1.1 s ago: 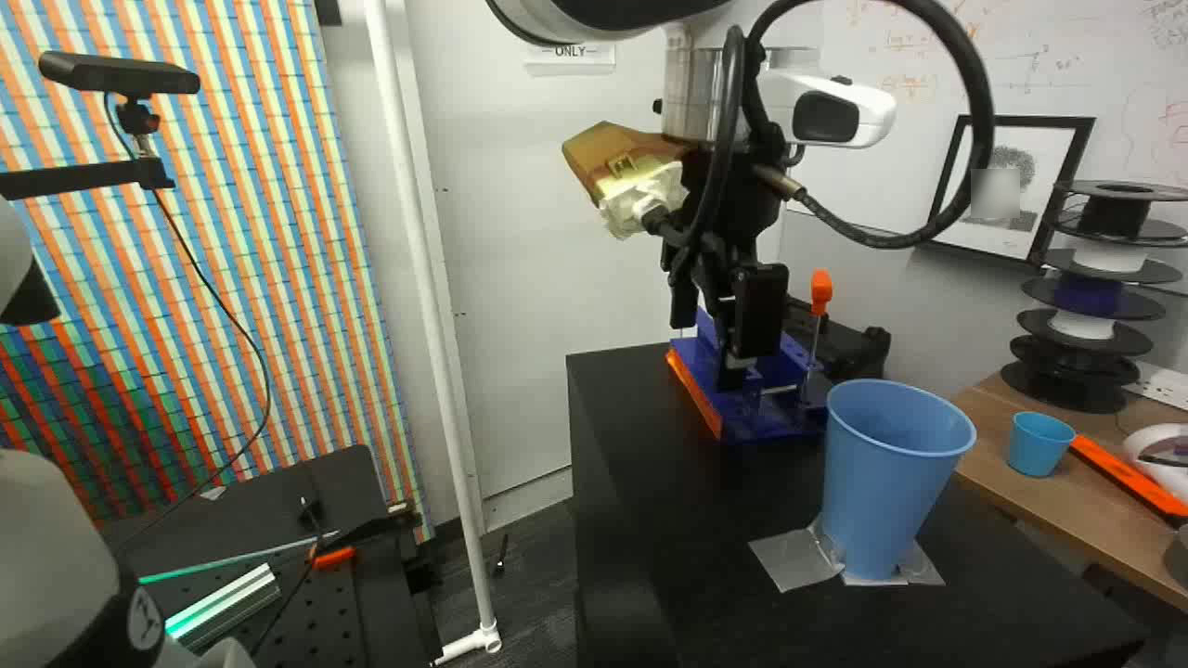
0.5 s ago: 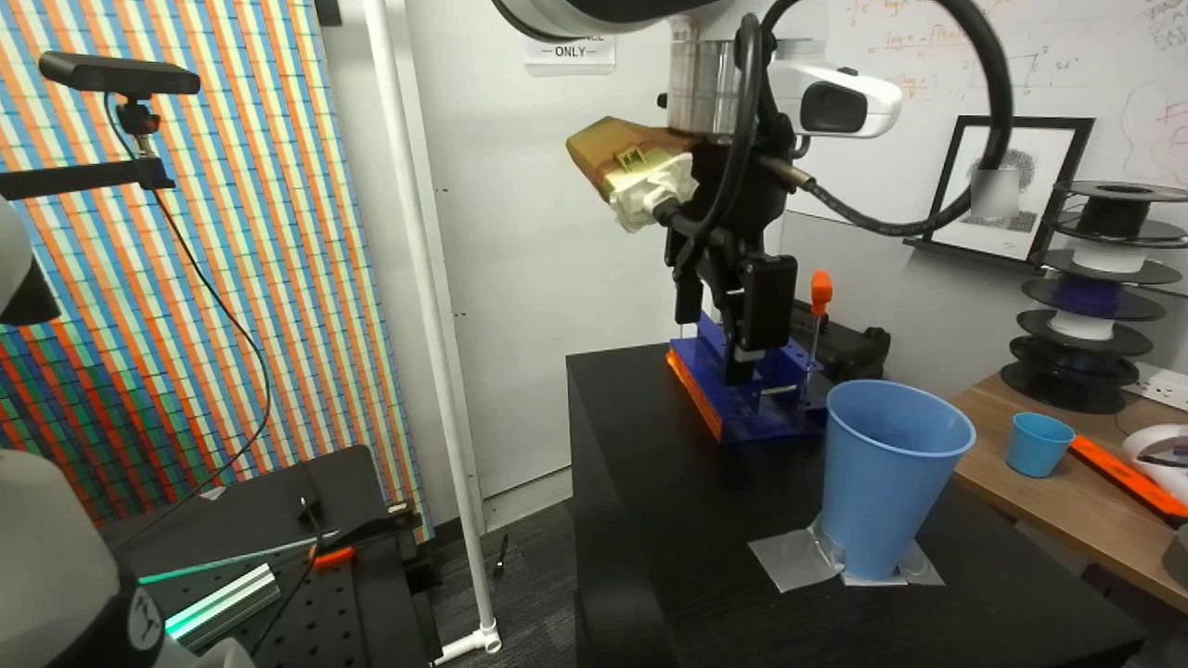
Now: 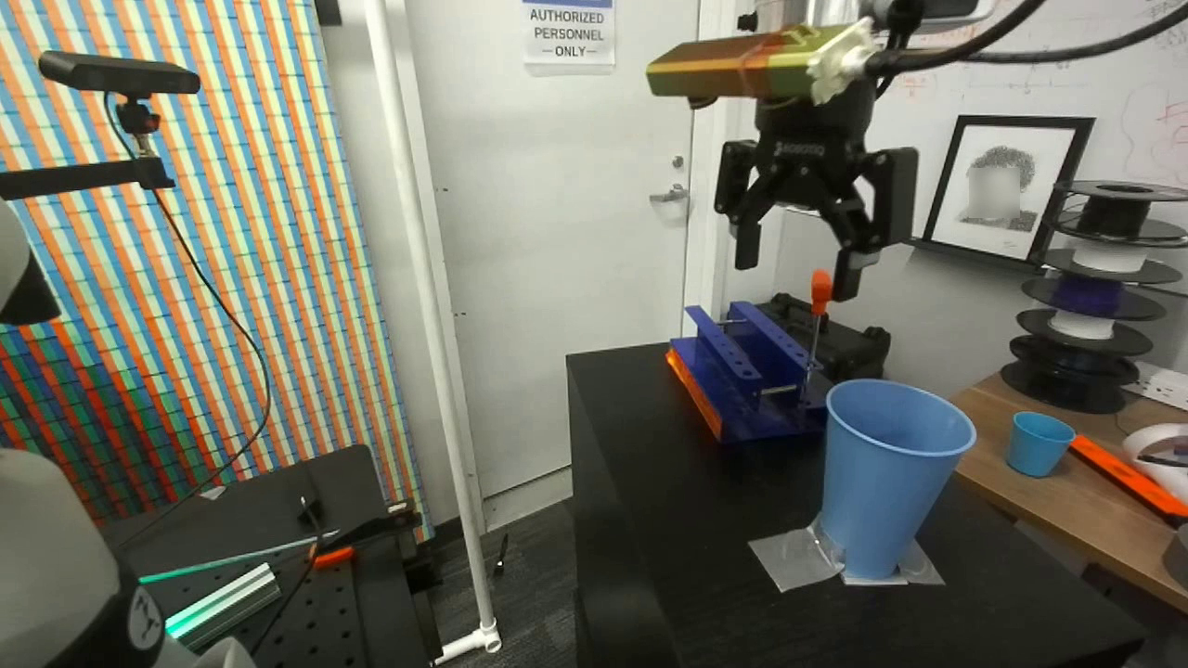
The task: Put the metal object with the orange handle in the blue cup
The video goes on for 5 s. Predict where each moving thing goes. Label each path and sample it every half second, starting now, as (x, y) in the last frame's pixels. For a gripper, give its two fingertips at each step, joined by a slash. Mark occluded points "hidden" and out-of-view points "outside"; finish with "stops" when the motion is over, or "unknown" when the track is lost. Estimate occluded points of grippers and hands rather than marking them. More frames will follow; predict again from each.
orange-handled metal hex key: (815, 328) (815, 330) (820, 328) (821, 328) (823, 327) (833, 285) (834, 215) (855, 221) (885, 241) (892, 259) (884, 288)
gripper: (835, 303)/(745, 275) (932, 297)/(822, 282) (899, 295)/(803, 285) (861, 307)/(800, 299) (837, 314)/(817, 311) (852, 271)/(830, 269) (848, 183)/(825, 183) (883, 191)/(858, 190) (920, 228)/(894, 226) (932, 168)/(905, 170) (911, 191)/(887, 191)

